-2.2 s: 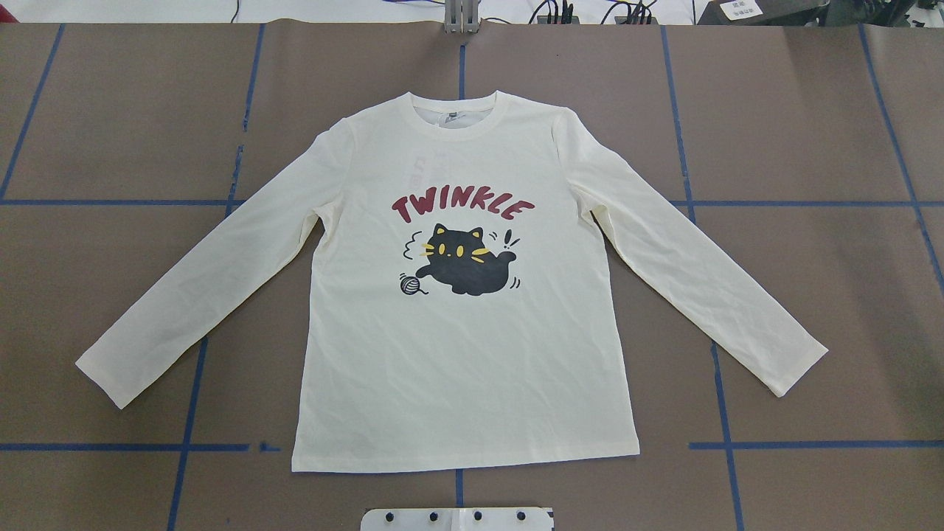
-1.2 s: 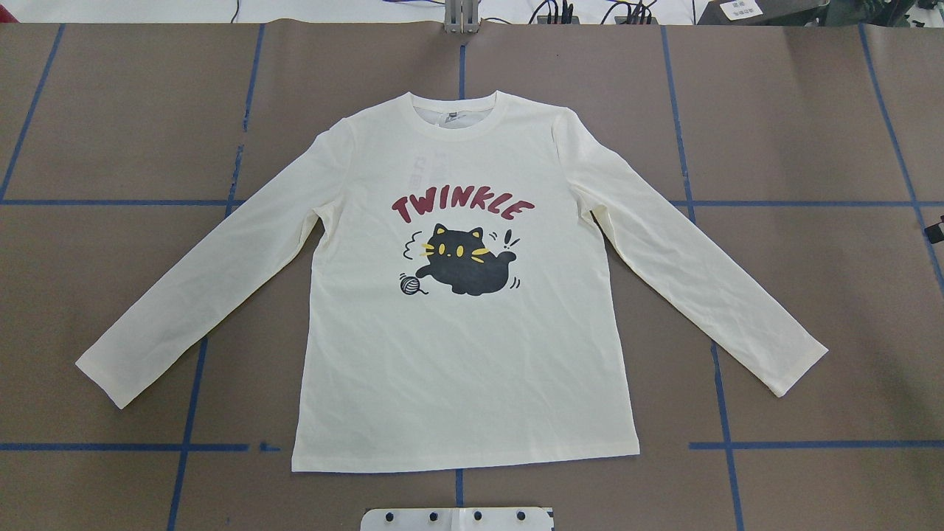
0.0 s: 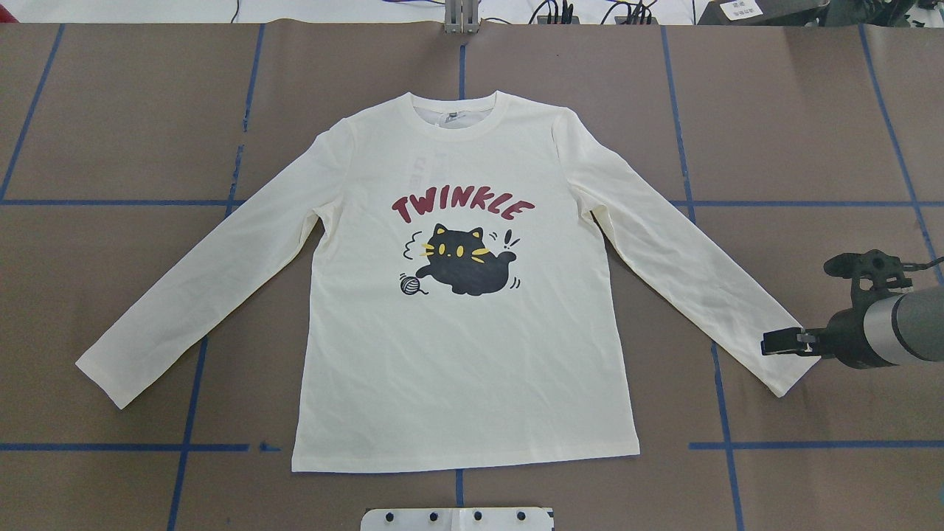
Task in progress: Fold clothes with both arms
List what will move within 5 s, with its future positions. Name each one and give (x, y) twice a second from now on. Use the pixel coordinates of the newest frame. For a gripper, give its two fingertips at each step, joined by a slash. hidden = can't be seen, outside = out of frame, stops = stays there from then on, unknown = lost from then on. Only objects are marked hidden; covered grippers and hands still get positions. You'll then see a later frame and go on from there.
robot's right gripper: (765, 348)/(820, 351) (765, 355)/(821, 359) (772, 359)/(827, 363) (773, 364)/(823, 368) (782, 368)/(806, 371) (791, 370)/(795, 370) (779, 368)/(809, 371) (772, 367)/(828, 372) (774, 367)/(830, 373) (776, 368)/(830, 374) (782, 370)/(814, 373)

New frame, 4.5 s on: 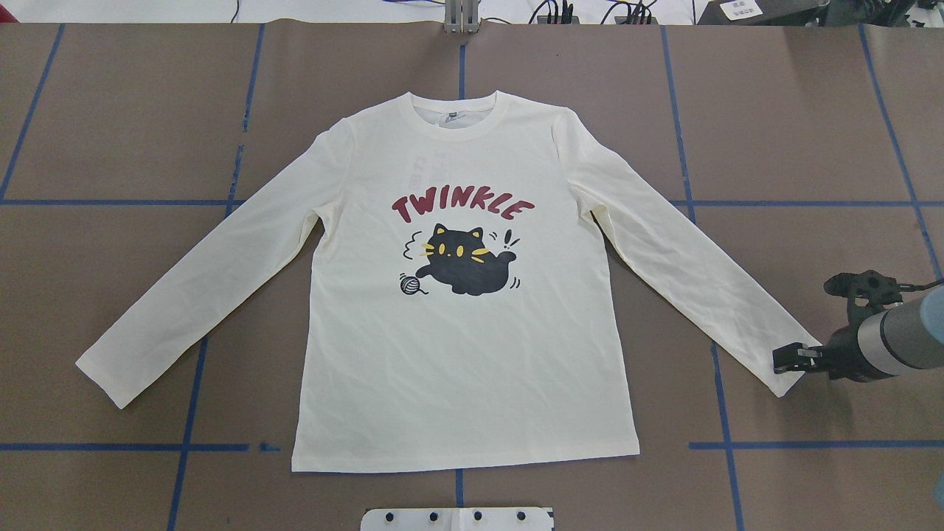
white long-sleeve cat shirt: (457, 288) (457, 288) (457, 288) (456, 288) (450, 287) (444, 285) (438, 285) stops
robot's right gripper: (776, 368)/(831, 374) (782, 370)/(814, 373) (789, 369)/(794, 370) (766, 352)/(767, 352) (675, 285)/(676, 285) (585, 184)/(586, 185) (512, 95)/(513, 96) (412, 105)/(413, 105) (365, 173)/(366, 173) (340, 172)/(341, 172) (310, 169)/(330, 170)

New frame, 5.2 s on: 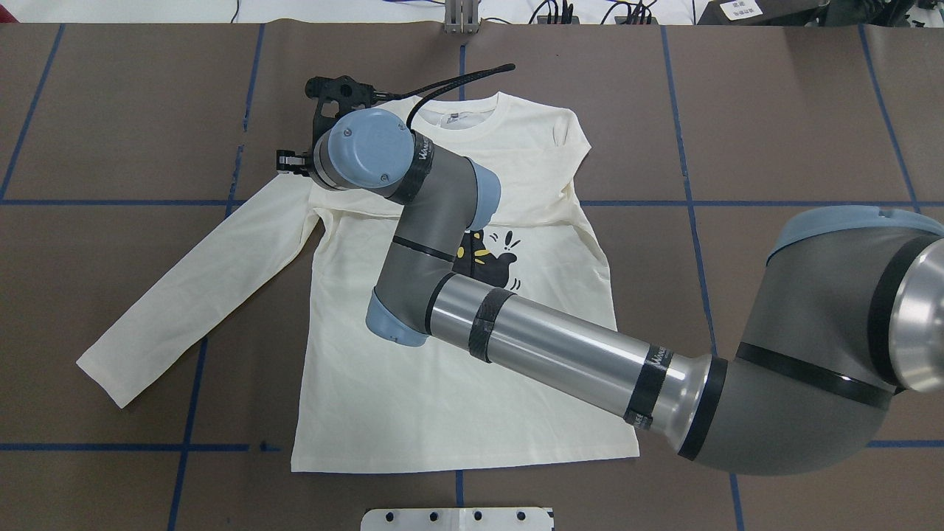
robot's left gripper: outside outside outside (55, 307)/(107, 284) (91, 366)/(146, 339) (85, 376)/(141, 350) (78, 380)/(134, 354) (78, 388)/(133, 363) (89, 386)/(129, 369) (110, 379)/(119, 375) (131, 374)/(133, 373)
robot's right gripper: (300, 169)/(337, 172) (307, 167)/(364, 175) (434, 150)/(490, 159) (587, 184)/(644, 180) (642, 209)/(699, 202) stops

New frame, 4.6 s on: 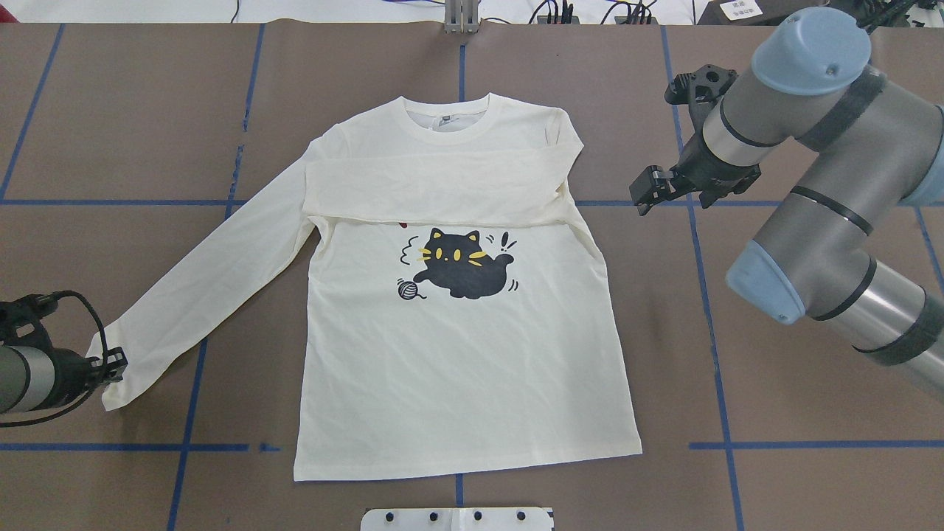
white long-sleeve cat shirt: (431, 292) (434, 292) (445, 290) (454, 291) stops
robot's left gripper: (117, 376)/(119, 376) (142, 361)/(144, 360) (201, 220)/(203, 219) (300, 110)/(301, 110) (420, 102)/(422, 101) (480, 101)/(481, 100) (509, 111)/(510, 110) (547, 148)/(558, 144) (508, 156)/(553, 139) (419, 177)/(474, 164) (305, 238)/(362, 234)
robot's right gripper: (641, 211)/(698, 204) (642, 211)/(699, 204) (660, 217)/(718, 211) (700, 227)/(759, 223) (708, 225)/(767, 221) (709, 223)/(768, 220) (708, 222)/(767, 219) (707, 222)/(767, 219) (701, 219)/(760, 215) (650, 246)/(707, 249) (590, 303)/(647, 312)

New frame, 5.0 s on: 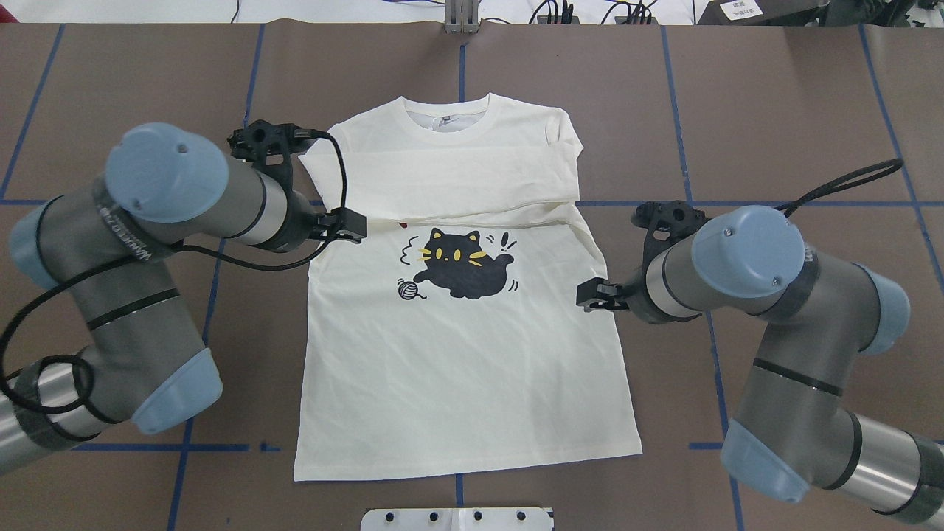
robot's left gripper: (297, 242)/(355, 237) (256, 261)/(315, 257) (262, 264)/(322, 260) (265, 266)/(324, 262) (266, 265)/(325, 262) (266, 266)/(325, 262) (277, 303)/(335, 293) (296, 426)/(353, 403) (277, 476)/(332, 452) (281, 492)/(332, 470) (287, 496)/(330, 477)
robot's right gripper: (586, 310)/(643, 319) (566, 389)/(623, 397) (592, 417)/(649, 427) (600, 422)/(656, 431) (612, 428)/(637, 433) (622, 433)/(624, 433) (613, 430)/(615, 430) (608, 426)/(609, 426) stops

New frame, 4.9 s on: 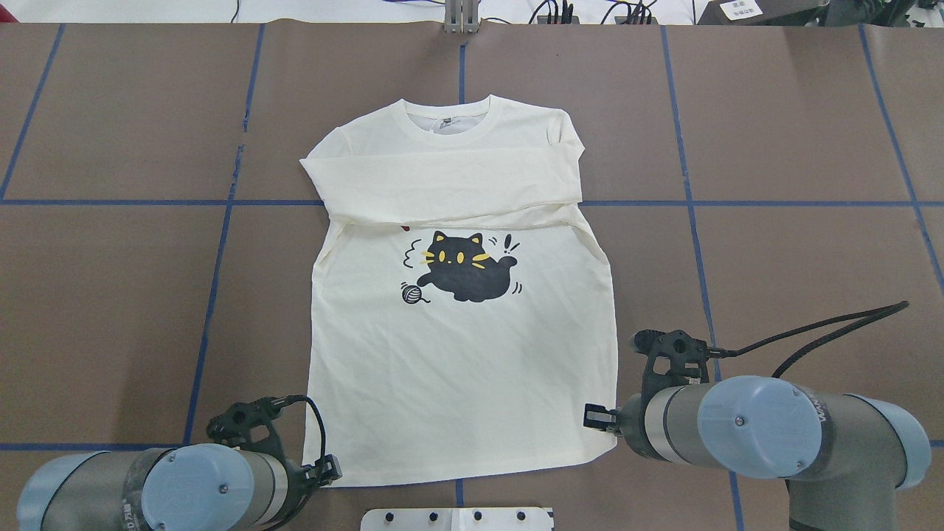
white long-sleeve cat shirt: (460, 298) (460, 299) (459, 299) (459, 299) (459, 299) (459, 299) (459, 299) (459, 299) (462, 306) (469, 339) (470, 372)
robot's left gripper: (284, 496)/(330, 476) (298, 492)/(326, 481) (303, 488)/(322, 480) (302, 483)/(322, 474) (294, 483)/(322, 470) (300, 482)/(320, 473) (310, 477)/(312, 476) (312, 474)/(313, 474) (297, 483)/(298, 483) (274, 506)/(276, 506) outside
robot's right gripper: (605, 423)/(606, 423) (606, 422)/(607, 422) (607, 422)/(608, 423) (608, 422)/(609, 422) (608, 421)/(610, 421) (608, 421)/(610, 421) (609, 421)/(610, 421) (610, 421)/(612, 422) (633, 440)/(634, 441) (639, 504)/(641, 504) (641, 522)/(642, 523)

